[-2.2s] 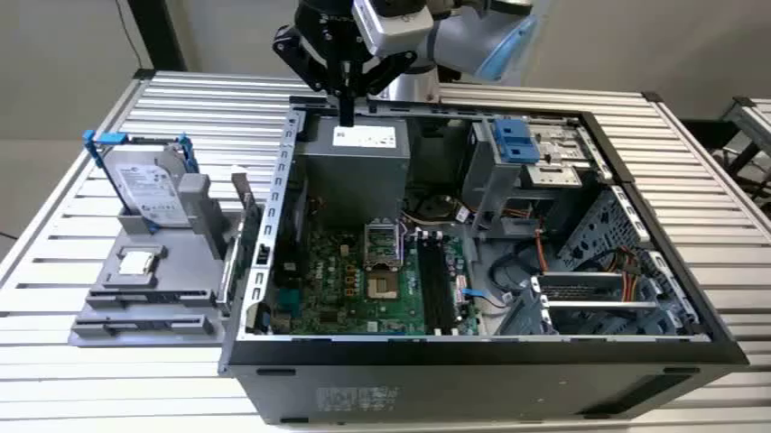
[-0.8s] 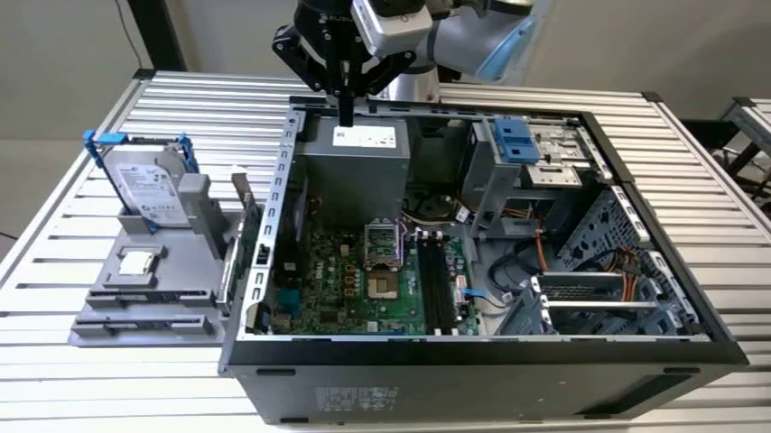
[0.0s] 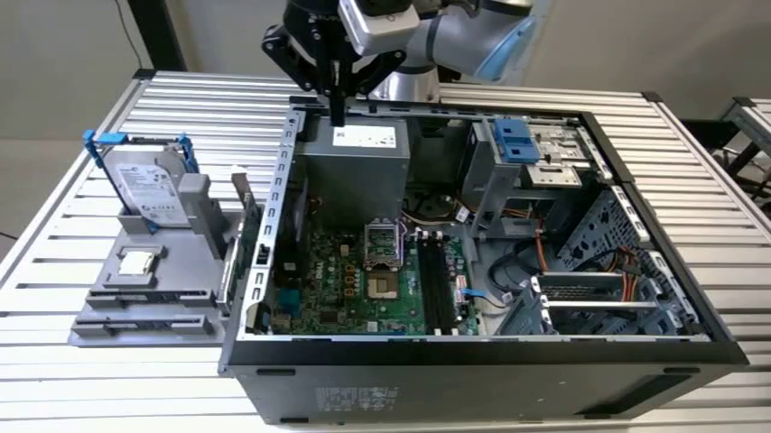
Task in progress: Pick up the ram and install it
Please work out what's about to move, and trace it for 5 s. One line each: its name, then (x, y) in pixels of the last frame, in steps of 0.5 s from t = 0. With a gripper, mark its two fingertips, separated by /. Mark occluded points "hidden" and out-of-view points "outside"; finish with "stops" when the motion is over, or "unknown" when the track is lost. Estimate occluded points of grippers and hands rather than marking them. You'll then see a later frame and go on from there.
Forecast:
gripper: (339, 121)/(339, 121) (336, 121)/(336, 121) (333, 121)/(333, 121) (331, 121)/(331, 121) (328, 121)/(328, 121) (325, 121)/(325, 121) (322, 121)/(322, 121) (318, 120)/(318, 120) (314, 120)/(314, 120) (310, 120)/(310, 120) (306, 120)/(306, 120)

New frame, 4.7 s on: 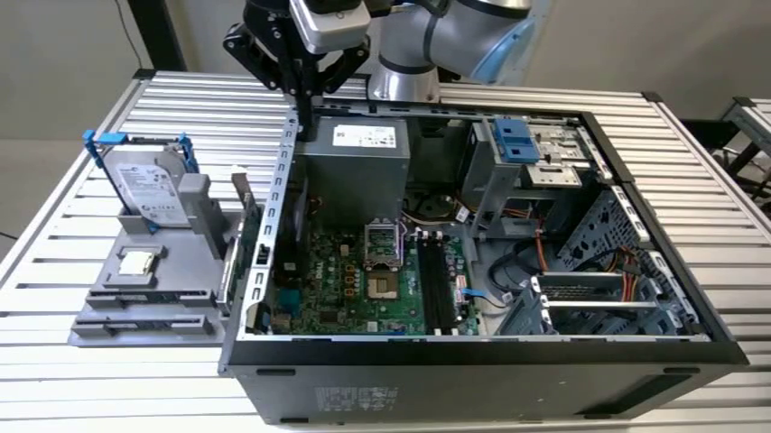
gripper: (308, 120)/(308, 120) (305, 120)/(305, 120) (302, 120)/(302, 120) (299, 120)/(299, 120) (296, 120)/(296, 120) (293, 120)/(293, 120) (290, 120)/(290, 120) (288, 120)/(288, 120) (285, 120)/(285, 120) (282, 119)/(282, 119) (279, 119)/(279, 119)

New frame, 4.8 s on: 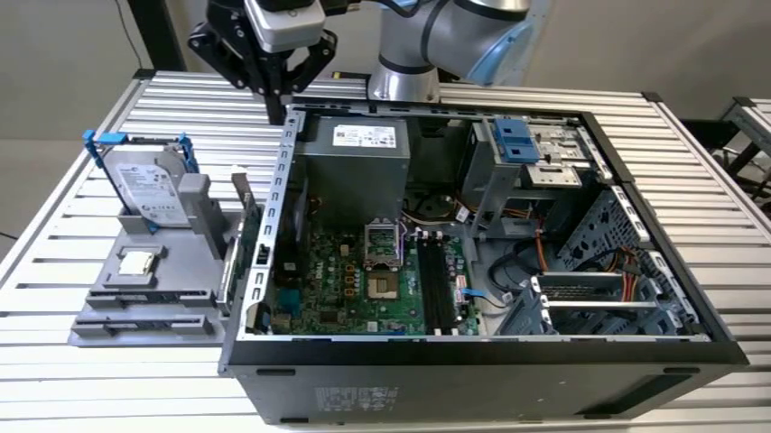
gripper: (280, 119)/(280, 119) (277, 119)/(277, 119) (273, 119)/(273, 119) (266, 119)/(266, 119) (258, 119)/(258, 119) (250, 118)/(250, 118) (243, 118)/(243, 118) (236, 118)/(236, 118) (229, 118)/(229, 118) (222, 118)/(222, 118) (213, 117)/(213, 117)

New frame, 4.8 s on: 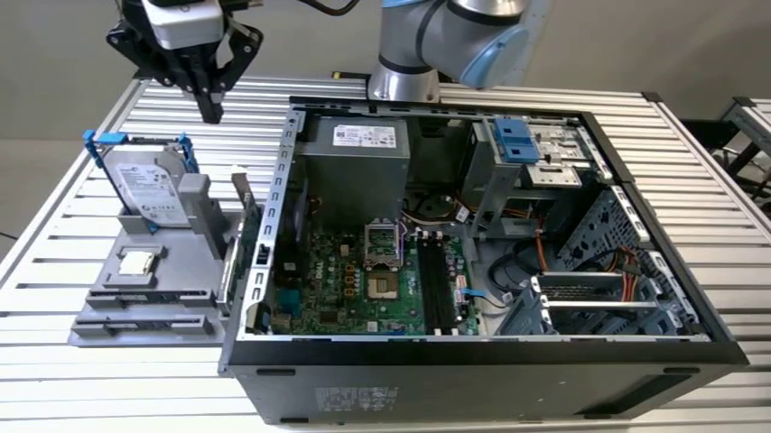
gripper: (216, 117)/(216, 117) (207, 117)/(207, 117) (199, 117)/(199, 117) (190, 117)/(190, 117) (182, 116)/(182, 116) (175, 116)/(175, 116) (167, 116)/(167, 116) (161, 116)/(161, 116) (152, 115)/(152, 115) (145, 115)/(145, 115) (134, 115)/(134, 115)

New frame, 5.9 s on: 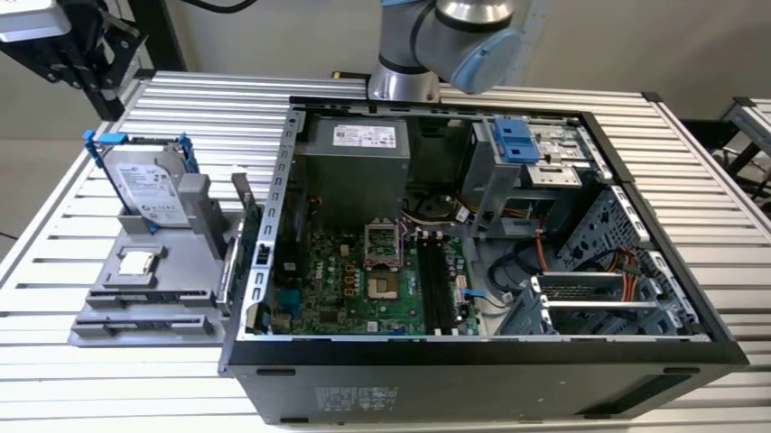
gripper: (116, 114)/(116, 114) (105, 114)/(105, 114) (99, 114)/(99, 114) (98, 114)/(98, 114) (98, 114)/(98, 114) (96, 117)/(96, 117) (93, 121)/(93, 121) (91, 124)/(91, 124) (89, 128)/(89, 128) (86, 132)/(86, 132) (82, 138)/(82, 138)

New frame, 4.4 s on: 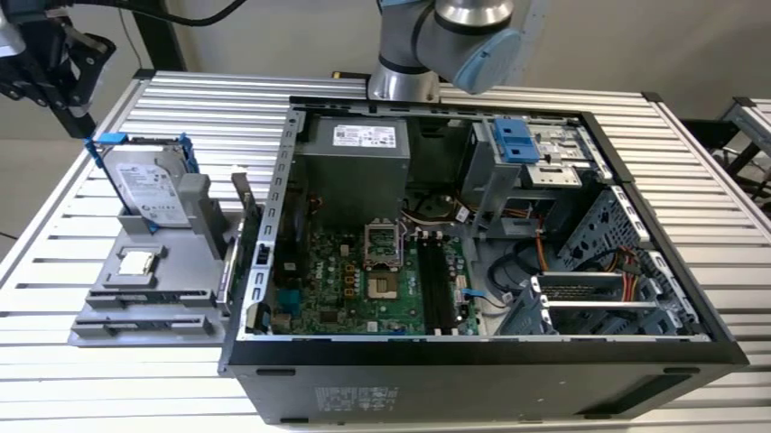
gripper: (87, 131)/(87, 131) (83, 137)/(83, 137) (79, 142)/(79, 142) (76, 147)/(76, 147) (73, 151)/(73, 151) (71, 154)/(71, 154) (67, 161)/(67, 161) (63, 167)/(63, 167) (58, 175)/(58, 175) (52, 183)/(52, 183) (47, 192)/(47, 192)

